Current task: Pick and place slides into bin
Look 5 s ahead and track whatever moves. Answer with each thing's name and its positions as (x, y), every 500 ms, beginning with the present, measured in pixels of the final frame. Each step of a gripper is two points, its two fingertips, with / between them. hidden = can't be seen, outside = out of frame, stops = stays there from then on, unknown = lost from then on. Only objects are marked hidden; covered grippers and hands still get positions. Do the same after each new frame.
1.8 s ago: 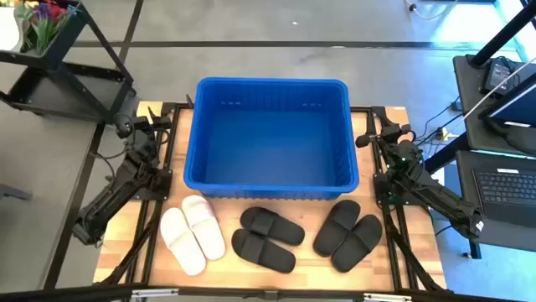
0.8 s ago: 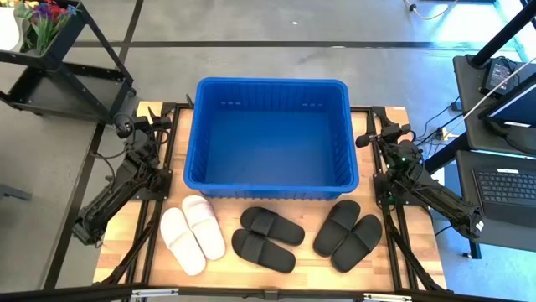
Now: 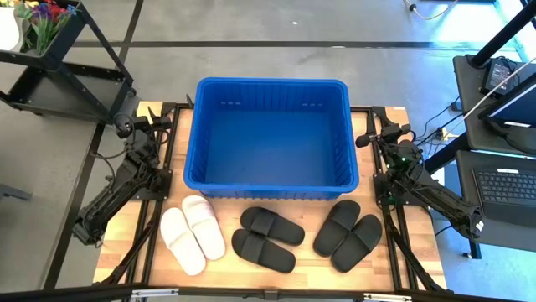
black slide sandal: (357, 243) (357, 243) (357, 243) (357, 243) (357, 243) (357, 243) (357, 243) (357, 243) (357, 237) stops
right gripper: (374, 112)/(379, 111) (374, 113)/(379, 111) (372, 110)/(381, 107) (391, 97)/(403, 92) (377, 130)/(390, 123) (354, 174)/(366, 167) (336, 220)/(348, 215) (344, 239)/(358, 242) (350, 234)/(364, 240) (352, 231)/(365, 237) (353, 229)/(365, 235)

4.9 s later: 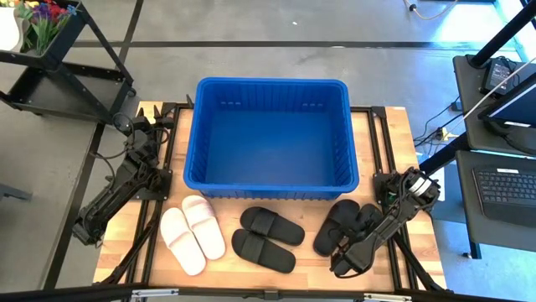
black slide sandal: (357, 232) (357, 232) (358, 232) (357, 236) (350, 252) (335, 254) (293, 203) (278, 170) (263, 137) (255, 128) (251, 130)
right gripper: (353, 229)/(365, 235) (355, 229)/(365, 234) (357, 230)/(364, 234) (357, 232)/(362, 236) (349, 245)/(355, 248) (334, 245)/(340, 246) (293, 198)/(298, 194) (278, 167)/(281, 163) (262, 136)/(263, 131) (253, 126)/(254, 121) (250, 129)/(251, 124)

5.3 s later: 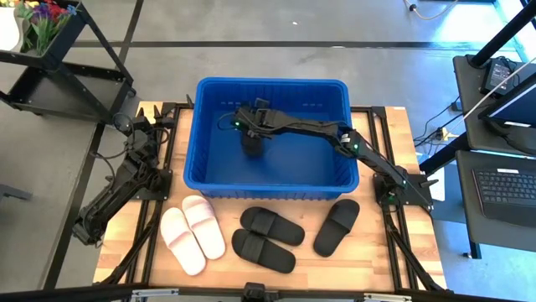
right gripper: (250, 129)/(250, 124) (249, 131)/(250, 123) (248, 132)/(249, 122) (248, 133)/(249, 120) (250, 130)/(251, 116) (268, 140)/(270, 126) (306, 196)/(314, 186) (330, 243)/(343, 239) (337, 251)/(352, 253) (337, 231)/(352, 235) (334, 227)/(348, 231)

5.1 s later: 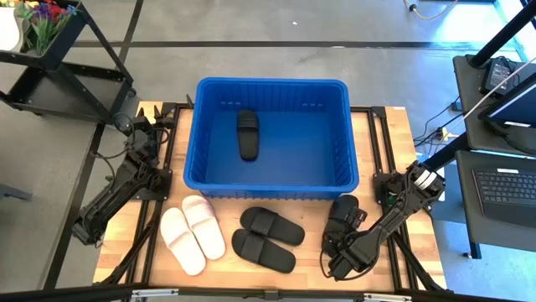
black slide sandal: (340, 225) (332, 228) (332, 228) (333, 227) (335, 225) (311, 198) (280, 165) (249, 132) (233, 123) (227, 129) (227, 128)
right gripper: (333, 226)/(348, 231) (330, 229)/(344, 233) (329, 226)/(343, 231) (330, 222)/(341, 227) (333, 220)/(339, 223) (309, 193)/(314, 194) (278, 160)/(282, 158) (247, 127)/(250, 123) (231, 119)/(234, 115) (225, 126)/(228, 121) (225, 125)/(228, 121)

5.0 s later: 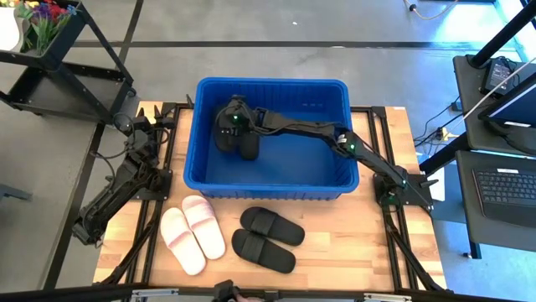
left gripper: (142, 107)/(155, 105) (142, 107)/(155, 105) (142, 107)/(155, 105) (142, 107)/(155, 105) (142, 107)/(155, 105) (144, 106)/(157, 105) (159, 103)/(170, 106) (177, 110)/(183, 119) (173, 126)/(171, 138) (179, 130)/(173, 144) (207, 123)/(202, 136)
right gripper: (225, 125)/(228, 121) (224, 126)/(227, 122) (223, 128)/(229, 119) (221, 125)/(229, 115) (223, 121)/(231, 111) (239, 125)/(246, 114) (276, 157)/(281, 143) (312, 192)/(318, 177) (308, 190)/(317, 178) (300, 188)/(309, 176) (279, 193)/(283, 178)

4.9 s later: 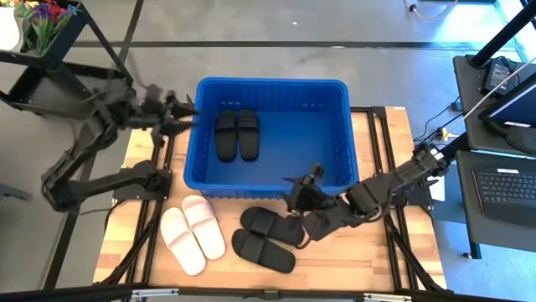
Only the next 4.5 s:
pale pink slide sandal: (183, 242) (183, 242) (183, 242) (183, 242) (183, 242) (182, 241) (181, 240) (176, 249) (174, 262) (177, 263)
left gripper: (200, 112)/(198, 125) (232, 167)/(219, 181) (205, 197)/(193, 208) (178, 227)/(167, 236) (182, 228)/(168, 237) (184, 230)/(171, 238) (180, 233)/(173, 238) (176, 242)/(171, 245) (178, 251)/(173, 252) (186, 250)/(181, 248)
right gripper: (279, 193)/(283, 178) (278, 194)/(282, 180) (281, 189)/(286, 176) (284, 185)/(289, 172) (283, 178)/(289, 166) (283, 175)/(289, 164) stops

